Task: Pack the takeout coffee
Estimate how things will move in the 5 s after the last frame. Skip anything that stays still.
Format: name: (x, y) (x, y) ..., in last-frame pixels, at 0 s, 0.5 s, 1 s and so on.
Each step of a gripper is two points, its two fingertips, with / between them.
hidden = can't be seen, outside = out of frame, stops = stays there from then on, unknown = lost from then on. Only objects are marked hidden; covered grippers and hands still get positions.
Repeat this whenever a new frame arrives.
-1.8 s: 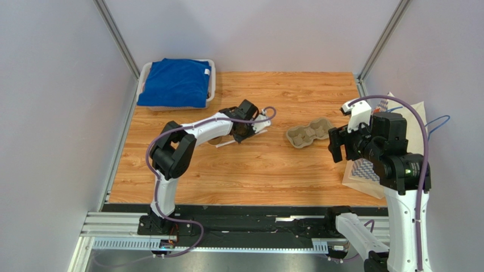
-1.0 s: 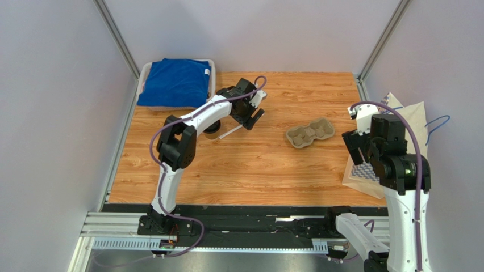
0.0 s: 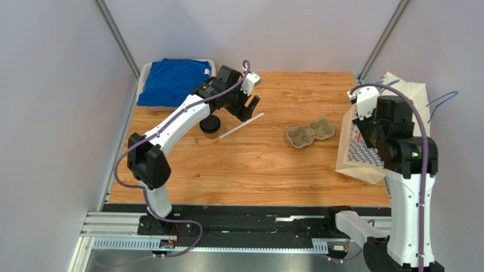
checkered paper bag: (382, 130) (342, 136) (302, 143) (285, 148) (276, 152) (268, 156) stops
brown pulp cup carrier: (310, 133) hidden hidden hidden hidden (310, 133) (310, 133) (310, 133) (313, 132) (322, 94) (300, 88)
robot's left gripper: (238, 106)/(251, 117) (218, 97)/(234, 106) (203, 91)/(220, 99) (200, 95)/(217, 102) (201, 97)/(217, 104) (203, 100)/(218, 108) (200, 106)/(215, 116) (197, 107)/(212, 115) (195, 106)/(210, 113) (199, 105)/(213, 110) (202, 100)/(216, 104)
robot's right gripper: (373, 131)/(373, 131) (355, 112)/(355, 112) (297, 138)/(297, 138) (269, 162)/(270, 158) (255, 144)/(263, 120) (321, 97)/(335, 95) (304, 128)/(318, 126) (299, 137)/(313, 133) (306, 134)/(313, 132) (327, 102)/(335, 99) (299, 79)/(306, 66)

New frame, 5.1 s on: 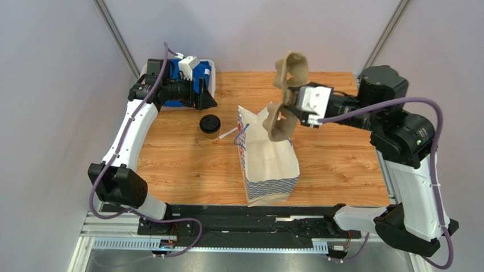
brown pulp cup carrier: (286, 96) (271, 121) (264, 134) (264, 141) (267, 148) (269, 153) (270, 155) stops
robot's left gripper: (203, 100)/(217, 104) (204, 104)/(217, 107) (204, 104)/(218, 107) (205, 104)/(218, 107) (205, 105)/(218, 108) (218, 112)/(222, 119) (234, 132)/(236, 146) (243, 134)/(244, 137) (229, 142)/(229, 142) (229, 142)/(229, 142) (222, 143)/(222, 143)
robot's right gripper: (285, 103)/(288, 89) (272, 135)/(270, 123) (266, 136)/(263, 125) (265, 146)/(262, 135) (264, 149)/(262, 139) (269, 155)/(268, 145) (270, 156)/(268, 146) stops

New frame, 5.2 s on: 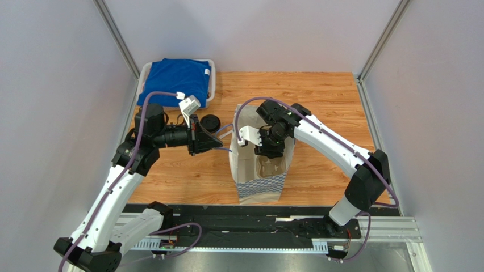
brown pulp cup carrier: (269, 157) (267, 159) (264, 159) (261, 159) (258, 158) stops
robot's left gripper: (222, 143)/(222, 143) (223, 144)/(223, 144) (223, 144)/(223, 144) (222, 144)/(222, 144) (221, 142)/(225, 148) (205, 124)/(216, 139) (193, 105)/(209, 114) (199, 109)/(213, 119) (203, 109)/(214, 121) (207, 111)/(215, 126) (208, 116)/(215, 130)
robot's right gripper: (271, 157)/(270, 149) (268, 158)/(267, 150) (268, 162)/(267, 154) (264, 156)/(264, 137) (262, 147)/(264, 123) (261, 131)/(270, 103) (276, 122)/(289, 107) (279, 133)/(287, 125) (283, 133)/(283, 133) stops

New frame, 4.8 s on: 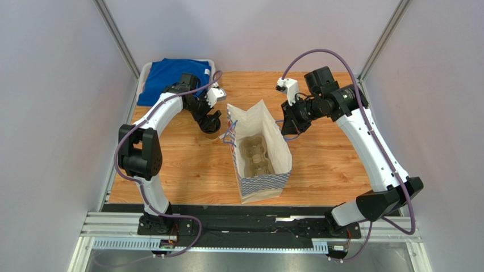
brown pulp cup carrier: (256, 157) (256, 158) (259, 161) (259, 161) (258, 167) stops
coffee cup with black lid: (210, 127) (211, 127) (211, 128) (211, 131) (209, 134) (205, 117) (204, 87) (240, 94) (257, 134) (251, 151) (259, 143)
robot's left gripper: (207, 115)/(215, 129) (209, 116)/(215, 129) (209, 117)/(215, 130) (209, 120)/(215, 133) (207, 123)/(213, 137) (202, 120)/(210, 133) (194, 74)/(206, 89) (230, 72)/(240, 94) (260, 116)/(264, 137) (250, 134)/(253, 154) (258, 125)/(262, 146)

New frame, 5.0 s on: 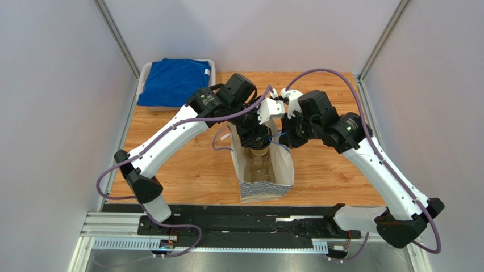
coffee cup with black lid: (259, 143) (256, 148) (254, 153) stops
robot's left gripper: (258, 125)/(262, 146) (253, 135)/(255, 155) (252, 136)/(254, 156) (253, 136)/(255, 155) (253, 141)/(255, 160) (254, 142)/(256, 159) (255, 142)/(258, 159) (253, 142)/(257, 160) (250, 142)/(254, 161) stops

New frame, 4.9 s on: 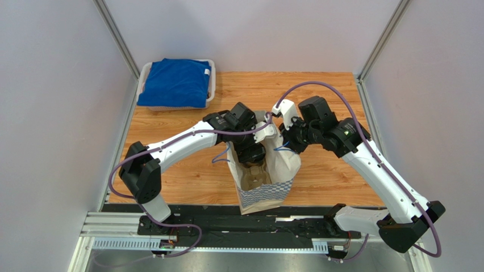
checkered paper bag: (263, 163) (263, 163) (265, 161) (268, 155) (271, 148) (273, 144) (276, 143) (280, 148) stops
brown pulp cup carrier: (255, 172) (255, 172) (256, 169) (260, 160) (265, 151) (269, 148) (275, 149) (280, 153) stops
coffee cup with black lid: (254, 155) (254, 155) (255, 154) (260, 147) (265, 140) (270, 137) (276, 138) (283, 142) stops
robot's left gripper: (247, 141)/(252, 160) (247, 140)/(253, 159) (248, 128)/(254, 149) (246, 93)/(258, 111) (237, 77)/(252, 92) (219, 81)/(236, 88) (217, 92)/(234, 97) (218, 93)/(234, 98) (218, 94)/(234, 100) (219, 96)/(234, 101) (222, 109)/(235, 113)
robot's right gripper: (284, 145)/(284, 145) (284, 145)/(284, 145) (286, 143)/(286, 143) (287, 141)/(287, 141) (295, 136)/(295, 136) (298, 128)/(298, 128) (299, 126)/(302, 124) (294, 125)/(307, 118) (295, 122)/(312, 116) (293, 111)/(312, 106) (304, 85)/(328, 83)

